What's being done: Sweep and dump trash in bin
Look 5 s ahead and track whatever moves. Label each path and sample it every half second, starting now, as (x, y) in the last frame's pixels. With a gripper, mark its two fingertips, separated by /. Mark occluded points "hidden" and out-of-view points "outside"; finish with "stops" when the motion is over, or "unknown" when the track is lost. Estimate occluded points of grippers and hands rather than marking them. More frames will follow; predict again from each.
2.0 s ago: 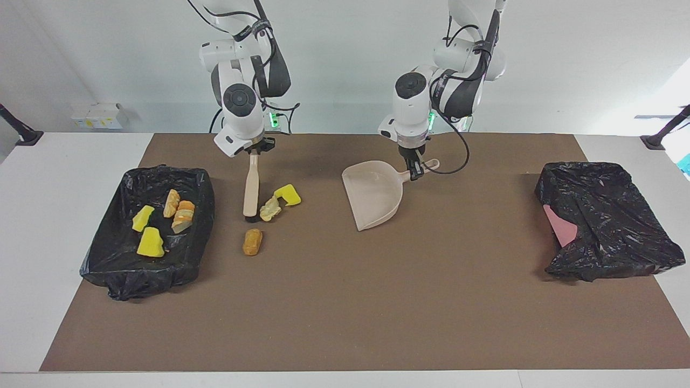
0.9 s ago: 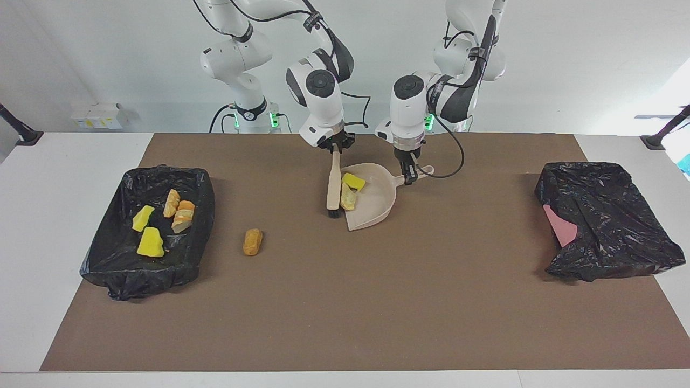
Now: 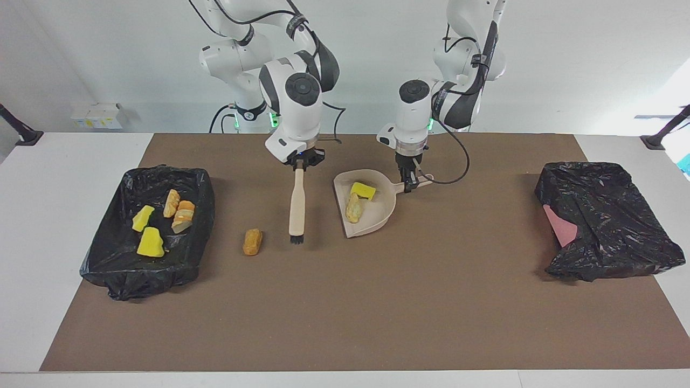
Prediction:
beige hand brush: (298, 205) (241, 231) (221, 243) (279, 231) (326, 207) (347, 191) (339, 187) (323, 183) (326, 179) (353, 159) (362, 150)
beige dustpan: (368, 199) (370, 200) (368, 198) (368, 198) (366, 199) (364, 204) (371, 210) (388, 218) (419, 220) (475, 212) (542, 203)
yellow sponge piece: (363, 191) (365, 192) (363, 189) (363, 190) (366, 188) (369, 192) (376, 200) (392, 207) (423, 210) (478, 202) (545, 193)
pale bread chunk: (354, 208) (358, 210) (358, 208) (357, 209) (359, 208) (375, 210) (381, 215) (399, 223) (431, 228) (488, 222) (557, 215)
orange-brown bread roll: (252, 241) (252, 241) (252, 241) (293, 229) (337, 207) (359, 200) (363, 207) (377, 214) (406, 215) (460, 205) (526, 197)
robot's left gripper: (404, 186)/(407, 193) (406, 184)/(409, 191) (403, 176)/(407, 183) (402, 178)/(406, 184) (401, 180)/(405, 187) (399, 187)/(403, 194) (405, 192)/(409, 199) (419, 199)/(423, 206) (461, 204)/(466, 212) (522, 196)/(529, 205) (587, 190)/(594, 199)
robot's right gripper: (294, 169)/(303, 170) (232, 191)/(241, 190) (209, 204)/(218, 203) (260, 201)/(268, 199) (312, 179)/(319, 177) (335, 160)/(342, 159) (325, 156)/(333, 155) (307, 148)/(316, 148) (315, 148)/(323, 147) (347, 130)/(354, 130) (355, 126)/(361, 125)

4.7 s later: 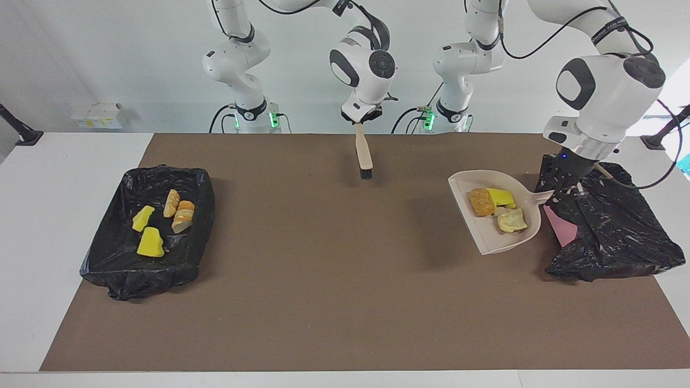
beige dustpan: (497, 208) (572, 199) (621, 201) (646, 204) (651, 201) (660, 187) (647, 181) (623, 185) (558, 194) (496, 198) (447, 197)
yellow sponge piece: (500, 198) (574, 189) (625, 187) (648, 189) (634, 191) (618, 189) (597, 190) stops
pale bread chunk: (511, 220) (588, 211) (643, 207) (663, 209) (631, 215) (607, 217) stops
orange-brown bread roll: (482, 202) (555, 194) (606, 195) (627, 201) (600, 205) (574, 203) stops
robot's left gripper: (547, 194)/(553, 203) (618, 184)/(627, 193) (686, 170)/outside outside outside outside outside (666, 137)/(678, 143) (578, 147)/(590, 151) (505, 153)/(517, 156) (449, 151)/(460, 153)
robot's right gripper: (354, 123)/(361, 123) (355, 124)/(362, 124) (355, 122)/(362, 122) (355, 122)/(366, 122) (347, 141)/(367, 142) (308, 158)/(337, 163) (238, 156)/(272, 161) (196, 137)/(234, 145) (181, 140)/(220, 146) (173, 139)/(212, 145) (175, 137)/(213, 142)

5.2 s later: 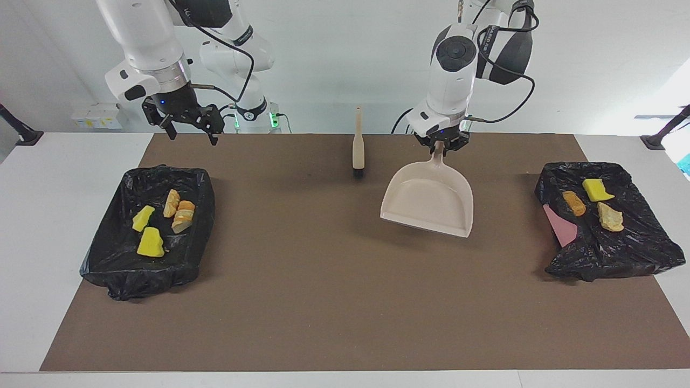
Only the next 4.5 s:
beige dustpan: (429, 196) (391, 211) (369, 227) stops
robot's left gripper: (434, 153)/(444, 154) (392, 170)/(402, 171) (367, 189)/(377, 191) (362, 191)/(374, 192) (373, 198)/(402, 198) (420, 203)/(452, 204) (478, 203)/(513, 205) (525, 186)/(561, 186) (529, 158)/(566, 160) (537, 147)/(575, 148)

